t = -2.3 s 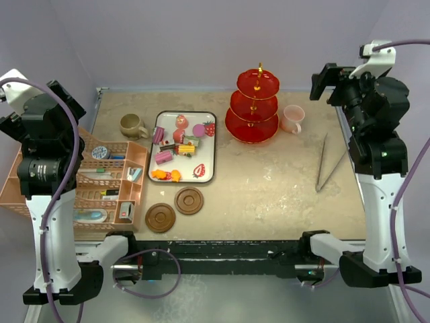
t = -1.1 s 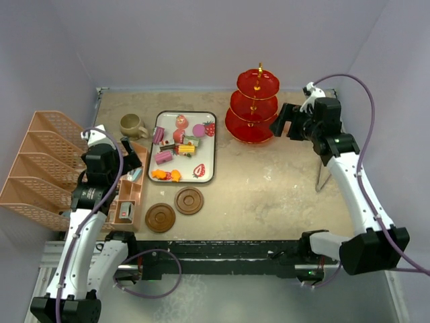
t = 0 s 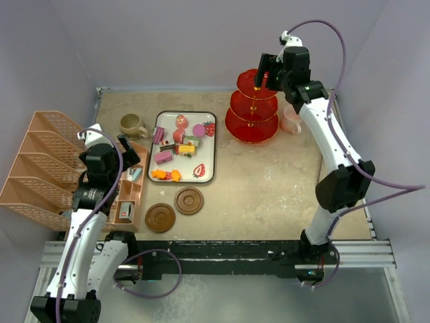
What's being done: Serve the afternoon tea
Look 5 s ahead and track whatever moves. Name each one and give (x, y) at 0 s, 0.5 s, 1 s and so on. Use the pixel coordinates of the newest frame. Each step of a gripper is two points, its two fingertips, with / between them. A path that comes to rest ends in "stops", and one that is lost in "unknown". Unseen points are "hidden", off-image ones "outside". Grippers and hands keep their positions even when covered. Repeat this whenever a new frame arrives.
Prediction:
red three-tier cake stand: (253, 108) (253, 109) (252, 114) (251, 121) stops
metal tongs: (329, 164) (329, 164) (329, 164) (329, 164) (329, 164) (329, 164) (329, 164) (329, 164) (329, 164) (326, 161) (308, 163)
robot's left gripper: (108, 160)/(133, 149) (109, 161)/(134, 150) (109, 161)/(134, 150) (110, 162)/(134, 151) (111, 163)/(135, 152) (113, 163)/(137, 153) stops
robot's right gripper: (255, 77)/(275, 79) (251, 68)/(259, 68) (259, 75)/(259, 75) (252, 80)/(265, 79) (270, 98)/(292, 99) (319, 145)/(340, 159) (313, 156)/(332, 170) (312, 161)/(331, 173) (312, 166)/(330, 178) (313, 163)/(327, 174) (303, 168)/(312, 174)

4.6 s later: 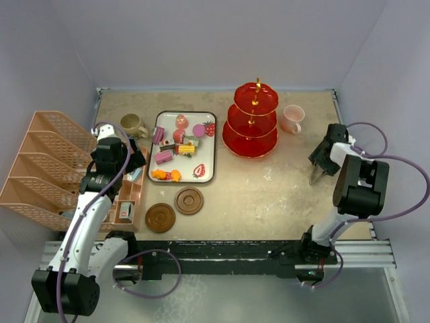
metal tongs: (325, 160) (302, 163) (295, 169) (288, 174) (286, 176) (286, 176) (287, 176) (287, 176) (287, 176) (301, 157) (304, 148)
robot's right gripper: (313, 163)/(325, 173) (292, 169)/(302, 174) (275, 188)/(288, 196) (272, 176)/(291, 184) (270, 183)/(288, 190) (275, 183)/(289, 190) (276, 183)/(290, 190) (276, 183)/(292, 188) (280, 184)/(288, 187) (290, 167)/(297, 170) (301, 150)/(309, 154)

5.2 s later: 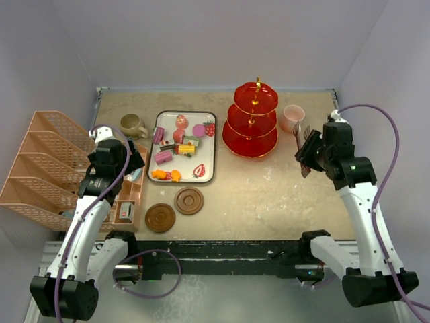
metal tongs: (302, 149) (284, 167) (270, 171) (254, 167) (224, 163) (217, 151) (214, 142) (212, 141) stops
robot's right gripper: (297, 154)/(306, 158) (283, 178)/(291, 180) (274, 180)/(281, 180) (257, 177)/(263, 176) (225, 170)/(233, 169) (213, 158)/(221, 158) (212, 149)/(220, 149) (212, 146)/(220, 146) (210, 149)/(218, 149) stops

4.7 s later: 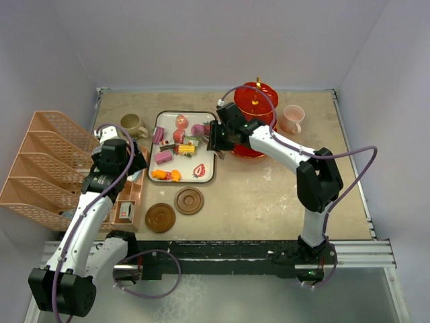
metal tongs: (210, 142) (210, 142) (215, 141) (227, 147) (244, 159) (249, 157) (245, 154) (243, 154) (243, 156) (246, 157) (251, 157)
purple macaron: (198, 131) (198, 129) (200, 124) (211, 128) (225, 139) hidden hidden hidden hidden (237, 135) (238, 136)
robot's right gripper: (208, 149)/(216, 149) (210, 149)/(215, 149) (213, 142)/(219, 142) (228, 158)/(233, 158) (244, 166)/(249, 165) (249, 167)/(254, 167) (243, 158)/(248, 158) (237, 161)/(245, 160) (233, 162)/(241, 160) (249, 166)/(255, 167) (248, 160)/(255, 162)

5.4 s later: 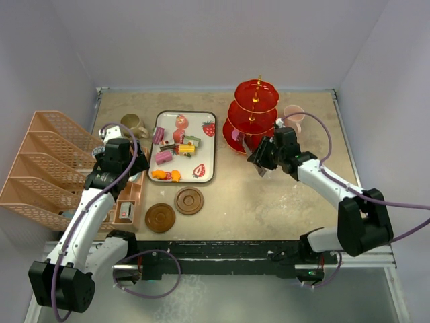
metal tongs: (251, 155) (248, 150) (246, 145) (247, 143) (246, 148) (243, 158) (241, 168) (218, 156) (199, 138) (191, 130) (189, 129)
purple macaron: (238, 135) (235, 129) hidden (237, 122) (237, 123) (237, 123) (237, 123) hidden hidden hidden hidden
robot's left gripper: (119, 170)/(143, 161) (119, 170)/(143, 161) (119, 170)/(143, 161) (120, 170)/(144, 161) (120, 170)/(144, 161) (120, 170)/(144, 161) (117, 169)/(141, 159) (109, 168)/(134, 157) stops
robot's right gripper: (249, 159)/(255, 162) (246, 157)/(251, 159) (245, 147)/(249, 150) (243, 145)/(249, 150) (247, 152)/(253, 156) (247, 163)/(253, 165) (241, 177)/(247, 178) (219, 165)/(227, 164) (199, 144)/(207, 143) (190, 135)/(198, 134) (190, 136)/(199, 134)

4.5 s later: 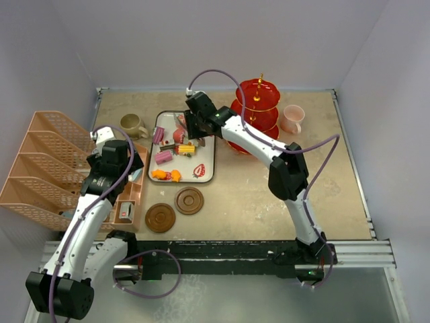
metal tongs: (190, 130) (189, 129) (189, 130) (191, 132) (195, 134) (202, 137) (206, 136) (212, 138) (230, 153) (250, 157) (258, 157)
pink iced donut: (182, 122) (182, 122) (182, 122) (183, 122) (188, 124) (196, 128) (199, 126) (204, 127) (221, 140) (241, 143) (252, 144)
robot's right gripper: (190, 135)/(198, 133) (190, 136)/(199, 134) (189, 139)/(197, 136) (191, 139)/(198, 137) (199, 139)/(205, 137) (203, 144)/(211, 142) (203, 143)/(210, 141) (210, 141)/(217, 140) (229, 161)/(236, 161) (250, 160)/(256, 161) (255, 162)/(262, 163)

